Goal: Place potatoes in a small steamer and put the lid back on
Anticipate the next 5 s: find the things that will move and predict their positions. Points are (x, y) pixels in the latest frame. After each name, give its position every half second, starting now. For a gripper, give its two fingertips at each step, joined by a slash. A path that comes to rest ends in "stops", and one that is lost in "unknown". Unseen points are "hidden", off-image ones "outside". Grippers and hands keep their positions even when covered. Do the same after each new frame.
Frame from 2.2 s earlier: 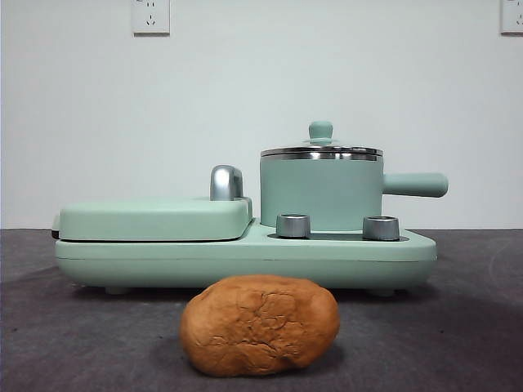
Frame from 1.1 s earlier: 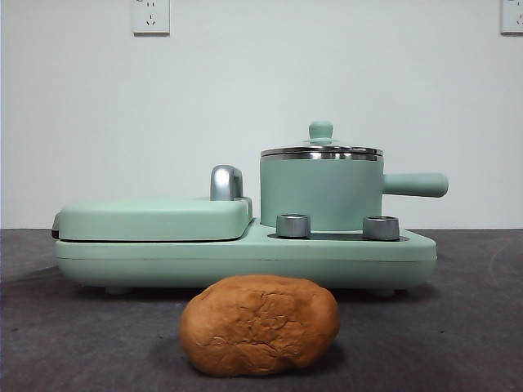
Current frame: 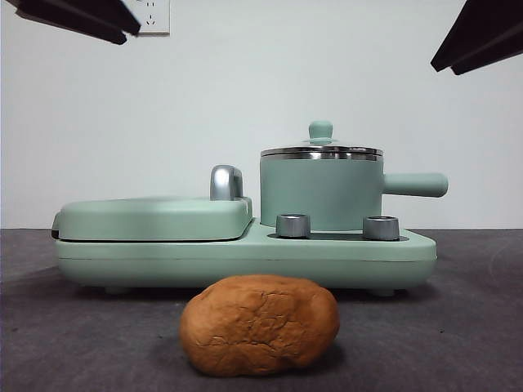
glass lid with green knob: (321, 143) (321, 143) (321, 143) (321, 143) (321, 143) (321, 143) (322, 142) (322, 139) (318, 116) (293, 70) (246, 29)
left gripper: (124, 42)/(138, 32) (160, 29)/(183, 18) (235, 50)/(261, 40) (289, 83)/(316, 73) (314, 117)/(341, 109) (313, 136)/(340, 130) (318, 137)/(336, 132) (321, 132)/(336, 128) (319, 107)/(331, 102) (293, 54)/(306, 49) (266, 28)/(281, 22)
right gripper: (434, 67)/(455, 73) (432, 68)/(462, 74) (431, 67)/(462, 73) (431, 67)/(462, 73) (431, 67)/(462, 73) (431, 67)/(462, 73) (431, 67)/(462, 73) (431, 67)/(462, 73) (431, 67)/(462, 73) (430, 67)/(460, 73) (418, 64)/(446, 71)

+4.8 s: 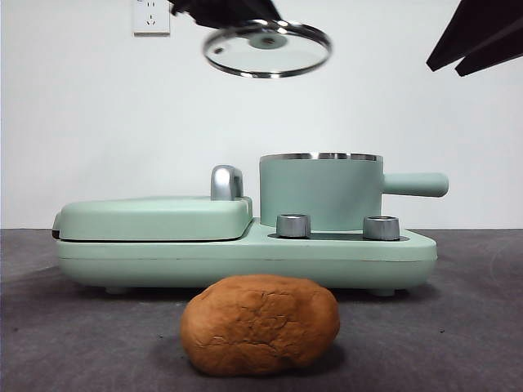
glass lid with green knob: (267, 46) (219, 10) (140, 30) (99, 35) stops
brown potato: (260, 325) (260, 325) (260, 325) (260, 325) (260, 325) (260, 325) (292, 284) (406, 46) (379, 34) (337, 96) (333, 159)
left gripper: (266, 28)/(281, 22) outside (133, 16)/(159, 8) (97, 16)/(125, 9) stops
right gripper: (429, 67)/(458, 73) (404, 59)/(431, 68) (346, 49)/(369, 64) (278, 149)/(304, 154) (262, 247)/(288, 233) (265, 317)/(288, 294) (312, 285)/(336, 267) (407, 29)/(459, 36) (375, 20)/(417, 30) (332, 89)/(368, 92) (326, 157)/(354, 157)

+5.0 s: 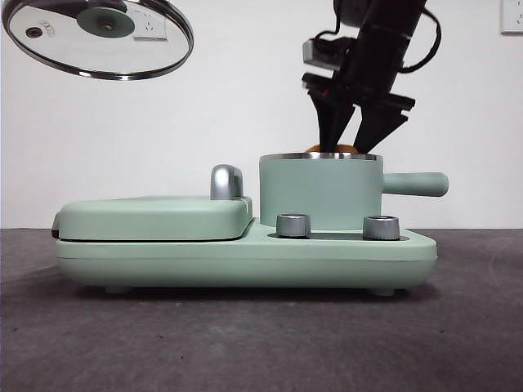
glass lid with green knob: (98, 35) (98, 35) (98, 35) (98, 35) (107, 32) (159, 22) (230, 51) (291, 67) (316, 108) (320, 124) (321, 137)
left gripper: (96, 16)/(124, 9) (96, 16)/(124, 9) (96, 16)/(124, 9) (97, 16)/(125, 9) (98, 16)/(126, 9) outside (226, 32)/(243, 24) (290, 54)/(305, 48) (316, 97)/(330, 92) (320, 114)/(333, 109) (321, 130)/(334, 125)
right gripper: (326, 159)/(353, 159) (324, 175)/(344, 174) (320, 128)/(357, 131) (398, 3)/(435, 14) (512, 7)/(521, 10) outside outside outside outside outside outside

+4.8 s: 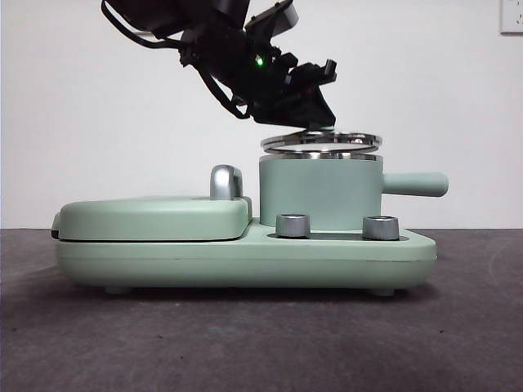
left gripper: (321, 127)/(334, 122) (320, 134)/(334, 130) (320, 135)/(334, 131) (320, 137)/(334, 133) (320, 137)/(334, 133) (311, 139)/(338, 135) (293, 99)/(325, 87) (249, 61)/(281, 41) (177, 55)/(211, 30) (80, 79)/(118, 49) (24, 60)/(60, 24)

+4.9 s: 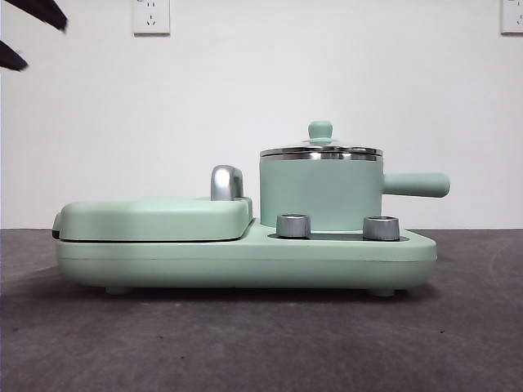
left gripper: (27, 66)/(65, 28) (7, 14)/(21, 1) (10, 5)/(26, 0) outside outside outside outside outside outside outside outside

